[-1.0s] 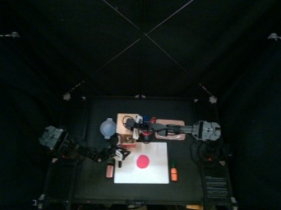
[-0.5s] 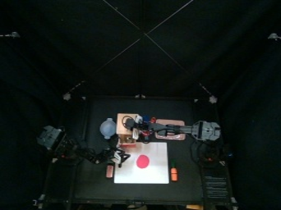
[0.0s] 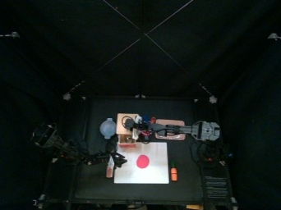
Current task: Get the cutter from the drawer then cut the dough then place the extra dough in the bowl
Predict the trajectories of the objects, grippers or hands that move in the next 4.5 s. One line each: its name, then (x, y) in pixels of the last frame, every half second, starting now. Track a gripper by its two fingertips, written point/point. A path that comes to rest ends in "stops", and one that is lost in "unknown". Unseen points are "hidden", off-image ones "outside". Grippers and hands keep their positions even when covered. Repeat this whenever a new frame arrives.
robot's left gripper: (123, 155)/(126, 161) (122, 157)/(122, 160) (117, 147)/(117, 150) (116, 146)/(116, 148) (116, 146)/(116, 148) stops
robot's right gripper: (126, 132)/(126, 132) (125, 133)/(125, 133) (125, 140)/(125, 138) (126, 143)/(126, 136) (126, 144)/(127, 136) (126, 143)/(126, 136) (126, 141)/(126, 138) (124, 140)/(124, 138) (126, 139)/(127, 137) (142, 148)/(142, 146)

